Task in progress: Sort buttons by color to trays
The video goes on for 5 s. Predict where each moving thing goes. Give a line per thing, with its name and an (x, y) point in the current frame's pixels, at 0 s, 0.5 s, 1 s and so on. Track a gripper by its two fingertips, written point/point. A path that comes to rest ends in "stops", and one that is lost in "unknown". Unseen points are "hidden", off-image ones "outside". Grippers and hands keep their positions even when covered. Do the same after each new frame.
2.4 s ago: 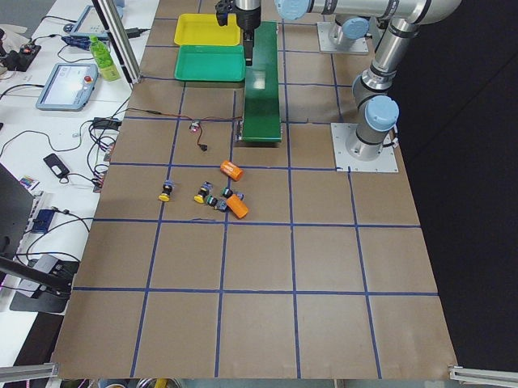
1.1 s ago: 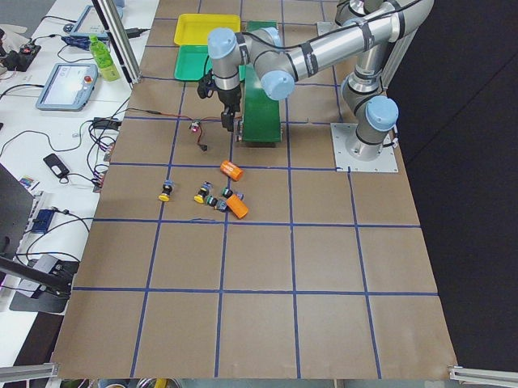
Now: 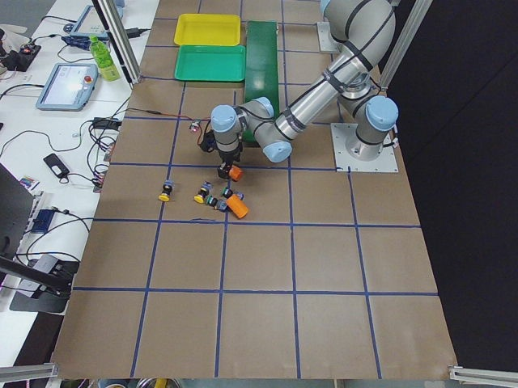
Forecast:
orange cylinder with white print: (231, 170) (233, 164) (239, 153) (252, 130) (262, 114) (264, 112) (263, 109) (262, 106) (261, 104) (261, 101) (261, 99)
robot's left gripper: (227, 178)/(237, 161) (229, 173)/(236, 165) (234, 156)/(243, 150) (249, 124)/(260, 121) (253, 116)/(269, 111) (248, 113)/(266, 104) (224, 147)/(239, 132) (201, 187)/(215, 170) (201, 198)/(212, 180) stops

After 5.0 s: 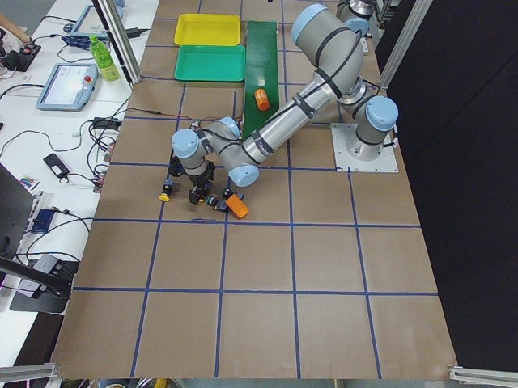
orange cylinder with white print: (261, 99) (262, 97) (262, 94) (262, 91) hidden hidden hidden (263, 80) (263, 78) (263, 75) (262, 72)
yellow push button: (202, 192) (202, 192) (202, 192) (202, 191) (208, 172) (218, 141) (235, 127) (253, 114) hidden hidden hidden
robot's left gripper: (202, 200)/(211, 181) (200, 201)/(209, 182) (199, 200)/(208, 181) (198, 197)/(207, 179) (201, 194)/(209, 178) (216, 153)/(220, 138) (243, 105)/(243, 91) (256, 112)/(256, 99) (255, 112)/(255, 96) (216, 136)/(219, 118) (168, 176)/(176, 157)

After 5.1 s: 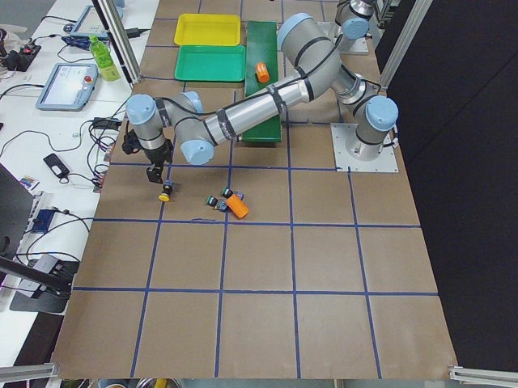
orange cylinder with white print: (262, 72) (262, 69) (261, 67) (262, 64) (262, 62) (262, 61) hidden hidden hidden hidden hidden
yellow push button: hidden hidden (265, 95) (265, 92) (265, 89) (265, 86) (265, 84) hidden hidden hidden hidden
yellow push button: (166, 191) (166, 191) (166, 191) (177, 177) (188, 163) (211, 142) (248, 113) (251, 112) (254, 110) (256, 109) (257, 106)
robot's left gripper: (162, 181)/(171, 162) (155, 194)/(165, 176) (160, 199)/(170, 180) (166, 201)/(175, 183) (176, 188)/(183, 172) (219, 147)/(222, 131) (250, 122)/(251, 107) (257, 123)/(258, 109) (257, 120)/(257, 103) (233, 128)/(234, 111) (213, 179)/(217, 159)

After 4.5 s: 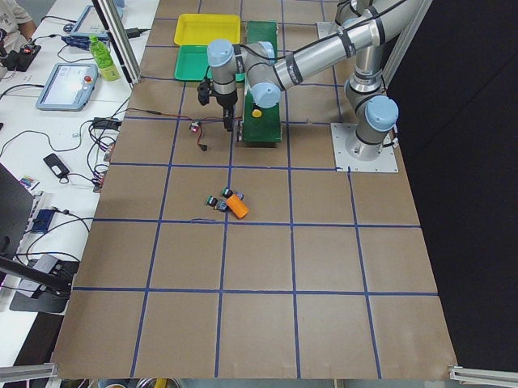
orange cylinder with white print: hidden hidden hidden (262, 43) (262, 40) (262, 38) (262, 35) (262, 32) hidden hidden (263, 27)
yellow push button: hidden hidden hidden (265, 67) (265, 65) (265, 62) hidden hidden hidden hidden (265, 48)
yellow push button: (257, 109) (257, 106) (257, 103) (257, 100) (257, 96) (257, 93) hidden hidden hidden (257, 81) hidden
green push button: (216, 203) (216, 203) (216, 203) (216, 203) (215, 192) (216, 161) (237, 138) (257, 116) (264, 105) (264, 102) hidden
robot's left gripper: (231, 130)/(232, 113) (212, 182)/(217, 162) (210, 208)/(216, 188) (211, 210)/(217, 194) (212, 205)/(215, 198) (209, 161)/(211, 155) (236, 116)/(237, 110) (263, 110)/(262, 105) (254, 113)/(253, 100) (239, 113)/(239, 97) (234, 156)/(238, 137)
robot's right gripper: outside (272, 1)/outside (276, 1)/outside (275, 1)/outside (280, 1)/outside (280, 0)/outside (275, 1)/outside (272, 7)/(285, 1) (265, 14)/(281, 11) (259, 23)/(275, 20) (259, 32)/(276, 28)

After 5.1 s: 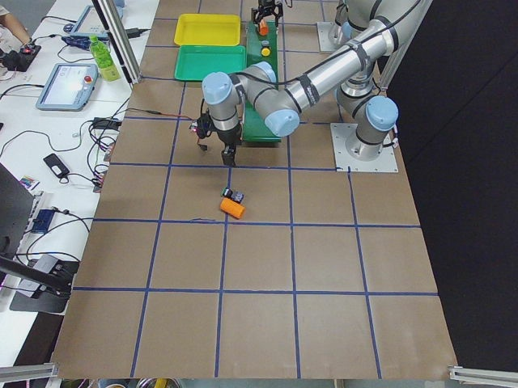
orange cylinder with white print: (263, 27) (263, 27) (263, 26) (262, 23) (260, 20) (254, 18) (248, 15) stops
yellow push button: (265, 48) (265, 46) (265, 43) (263, 39) (260, 34) (243, 26) (223, 17) (222, 21) (221, 25) stops
green push button: hidden (264, 95) (264, 93) (264, 90) (264, 87) (264, 84) (264, 80) hidden hidden hidden hidden
plain orange cylinder: (231, 209) (231, 209) (232, 209) (233, 206) (234, 203) (244, 165) (257, 119) (260, 115) (264, 111) (266, 107) (265, 104)
robot's left gripper: (233, 166)/(239, 146) (226, 203)/(237, 184) (223, 215)/(236, 198) (227, 216)/(236, 205) (226, 212)/(235, 203) (235, 162)/(245, 155) (251, 120)/(262, 117) (255, 113)/(266, 111) (246, 108)/(265, 104) (230, 139)/(247, 128) (220, 182)/(236, 167)
robot's right gripper: (260, 33)/(276, 29) (259, 38)/(275, 33) (260, 42)/(275, 37) (261, 45)/(275, 40) (260, 40)/(266, 38) (237, 30)/(244, 28) (220, 23)/(227, 22) (217, 24)/(226, 21) (217, 12)/(232, 8) (237, 6)/(252, 1) (247, 18)/(262, 12)

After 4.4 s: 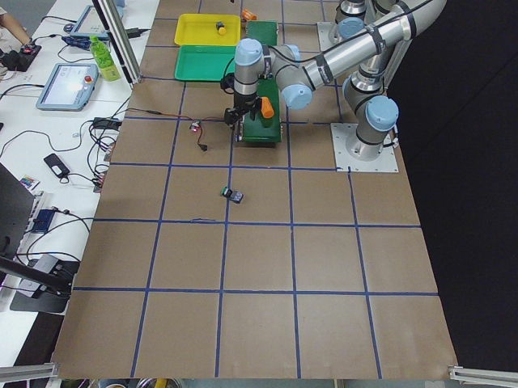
yellow push button: hidden hidden hidden (257, 48) (257, 46) hidden hidden hidden (223, 30) (223, 31) (221, 34)
green push button: hidden hidden hidden (264, 66) (264, 64) (264, 62) (264, 59) hidden (264, 54) stops
plain orange cylinder: (266, 108) (265, 105) (264, 102) (262, 100) (262, 96) (262, 94) (263, 91) (262, 89) (261, 86) (261, 83) (261, 81)
green push button: (232, 195) (232, 195) (232, 195) (232, 195) (229, 174) (240, 140) (255, 104) (262, 109) (262, 108) (262, 105) (262, 102)
robot's left gripper: (234, 128)/(252, 119) (221, 175)/(237, 161) (225, 201)/(238, 183) (232, 204)/(239, 188) (229, 186)/(233, 178) (240, 139)/(242, 132) (258, 111)/(258, 104) (265, 112)/(265, 105) (253, 105)/(253, 90) (248, 74)/(248, 58) (246, 62)/(246, 46)
robot's right gripper: (232, 4)/outside (246, 15)/(260, 9) (250, 27)/(266, 21) (251, 36)/(266, 31) (251, 40)/(266, 35) (251, 41)/(266, 36) (249, 43)/(262, 38) (252, 41)/(257, 39) (234, 29)/(239, 28) (218, 27)/(223, 25) (218, 20)/(230, 15)

